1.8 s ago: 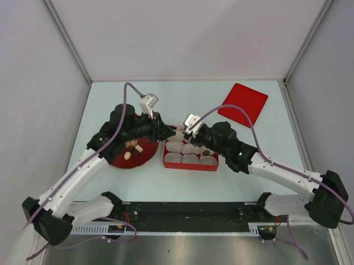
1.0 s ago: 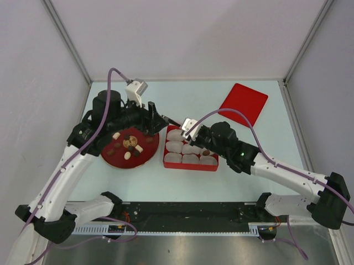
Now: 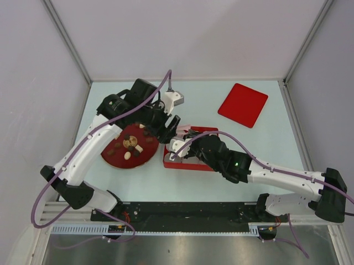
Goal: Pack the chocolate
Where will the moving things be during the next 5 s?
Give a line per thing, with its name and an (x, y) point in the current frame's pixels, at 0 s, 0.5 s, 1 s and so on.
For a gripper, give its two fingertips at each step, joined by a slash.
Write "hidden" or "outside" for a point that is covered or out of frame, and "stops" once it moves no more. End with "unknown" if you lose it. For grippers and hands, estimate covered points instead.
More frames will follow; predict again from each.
pink tongs: (177, 130) (177, 131) (178, 132) (176, 133) (174, 133) (160, 134) (143, 135) (126, 135) stops
robot's left gripper: (166, 130)/(175, 141) (167, 134)/(173, 142) (168, 136)/(173, 142) (170, 139)/(172, 142) (168, 137)/(170, 139) (145, 135)/(148, 136) (125, 140)/(128, 140) (122, 141)/(125, 140) (121, 142)/(127, 141) (121, 144)/(127, 143) (122, 145)/(127, 144)
robot's right gripper: (188, 134)/(189, 130) (186, 134)/(187, 131) (185, 135)/(186, 132) (185, 135)/(186, 132) (184, 141)/(192, 122) (211, 131)/(228, 117) (231, 129)/(252, 126) (228, 132)/(248, 128) stops

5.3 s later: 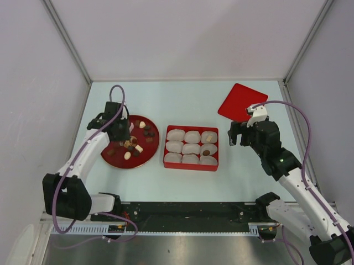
pink tongs: (126, 134) (160, 139) (187, 147) (198, 156) (197, 159) (197, 158) (197, 158) (197, 158) (180, 144) (155, 138) (146, 138)
dark square chocolate: hidden hidden (199, 143) (210, 154) (208, 159) (208, 159) (207, 160) stops
robot's left gripper: (123, 138)/(128, 138) (153, 138)/(157, 140) (182, 153)/(185, 156) (191, 155)/(192, 159) (190, 158)/(192, 162) (191, 157)/(193, 161) (191, 157)/(193, 162) (192, 156)/(194, 161) (183, 142)/(185, 145) (151, 139)/(155, 140) (137, 144)/(142, 144)

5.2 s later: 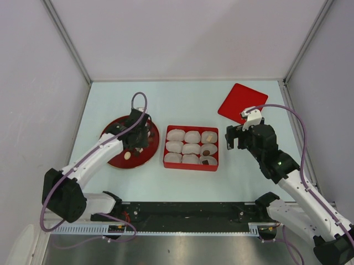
pink tongs: (142, 139) (144, 137) (143, 135) (143, 135) (140, 134) (147, 135) (164, 139) (181, 153) (182, 159) stops
dark rounded chocolate: hidden hidden hidden hidden hidden hidden (174, 130) (192, 149) (193, 157) (192, 158) (191, 161)
robot's left gripper: (139, 144)/(144, 144) (139, 142)/(145, 143) (140, 140)/(145, 140) (139, 142)/(145, 142) (138, 142)/(144, 142) (136, 138)/(141, 138) (158, 140)/(162, 143) (174, 156)/(177, 159) (175, 159)/(177, 163) stops

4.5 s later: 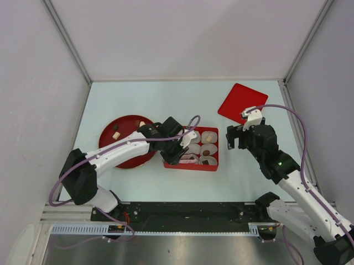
pink tongs: (182, 160) (181, 158) (177, 148) (145, 145) (131, 148) (128, 149) (128, 149) (129, 150) (130, 147) (139, 143) (158, 147)
robot's left gripper: (175, 160)/(177, 164) (174, 159)/(177, 164) (170, 150)/(174, 153) (139, 148)/(144, 148) (125, 154)/(131, 153) (125, 155)/(131, 155) (125, 156)/(132, 155) (127, 157)/(133, 156) (128, 153)/(133, 152) (138, 142)/(143, 143) (154, 150)/(159, 152)

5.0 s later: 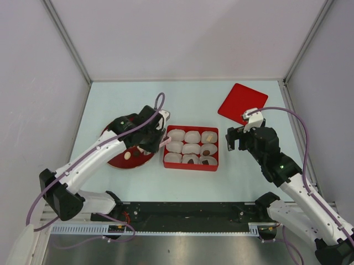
pink tongs: (157, 146) (164, 156) (165, 158) (166, 159) (163, 157) (149, 149) (138, 149) (133, 153) (133, 153) (134, 152) (142, 143)
dark square chocolate: (166, 138) (172, 151) (172, 154) (172, 157) stops
robot's left gripper: (153, 148)/(157, 150) (158, 157)/(162, 160) (159, 160)/(163, 162) (159, 159)/(164, 163) (159, 158)/(164, 162) (147, 145)/(153, 146) (131, 158)/(138, 158) (128, 160)/(135, 161) (130, 160)/(136, 161) (131, 161)/(136, 161) (134, 147)/(139, 147)

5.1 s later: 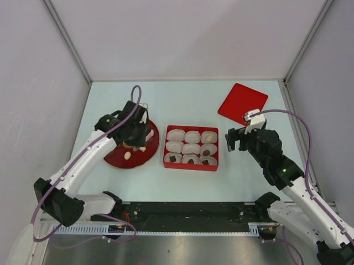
pink tongs: (143, 141) (170, 140) (189, 143) (190, 145) (189, 146) (187, 148) (180, 146) (162, 144) (145, 148) (139, 149) (137, 150)
dark square chocolate: hidden (173, 132) hidden hidden hidden hidden hidden (190, 150) stops
robot's left gripper: (139, 144)/(144, 144) (168, 142)/(172, 144) (184, 147)/(189, 149) (185, 149)/(189, 151) (183, 153)/(187, 155) (182, 153)/(187, 156) (181, 149)/(187, 152) (156, 148)/(163, 149) (138, 156)/(145, 156) (136, 156)/(142, 156) (136, 157)/(142, 157)

